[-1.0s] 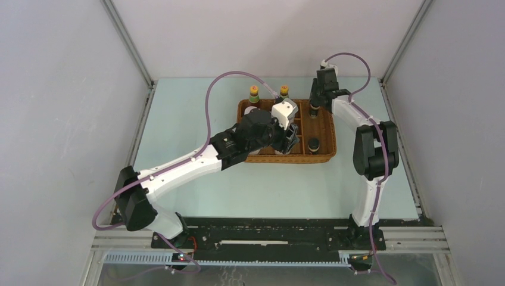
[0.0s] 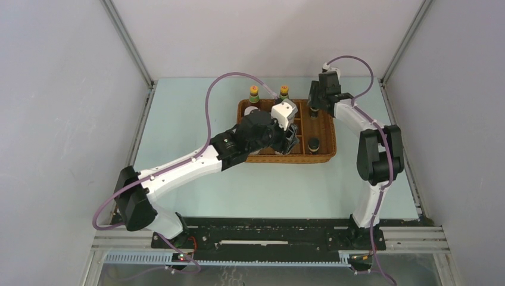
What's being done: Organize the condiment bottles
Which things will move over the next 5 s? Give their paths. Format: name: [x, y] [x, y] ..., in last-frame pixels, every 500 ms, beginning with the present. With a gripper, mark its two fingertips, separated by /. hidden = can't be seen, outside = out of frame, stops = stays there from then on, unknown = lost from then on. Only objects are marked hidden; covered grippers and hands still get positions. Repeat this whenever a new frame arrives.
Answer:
small black-capped spice bottle: [313, 146] [313, 146] hidden hidden hidden hidden hidden [315, 132] stops
robot's right gripper: [312, 102]/[326, 104] [311, 115]/[327, 117] [312, 138]/[328, 138] [309, 143]/[325, 142] [308, 145]/[323, 145] [308, 144]/[322, 143] [312, 141]/[321, 141] [313, 128]/[323, 128] [311, 124]/[321, 125] stops

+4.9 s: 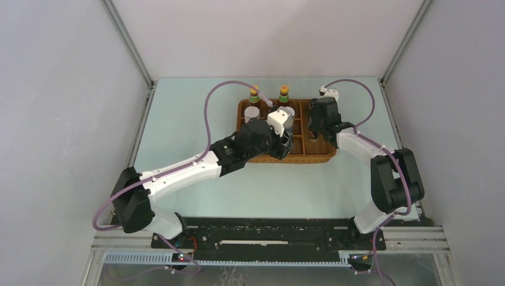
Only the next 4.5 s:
robot's left gripper: [282, 137]/[292, 145] [282, 138]/[293, 146] [282, 137]/[292, 145] [280, 138]/[291, 146] [280, 139]/[291, 147] [279, 140]/[289, 148] [278, 140]/[289, 148] [234, 118]/[255, 125] [174, 135]/[199, 130] [171, 147]/[194, 140]
robot's right gripper: [312, 121]/[321, 122] [312, 119]/[321, 120] [312, 117]/[321, 118] [311, 116]/[320, 117] [311, 118]/[320, 119] [309, 123]/[323, 124] [310, 118]/[325, 119] [321, 116]/[340, 118] [334, 136]/[354, 140] [338, 142]/[359, 148]

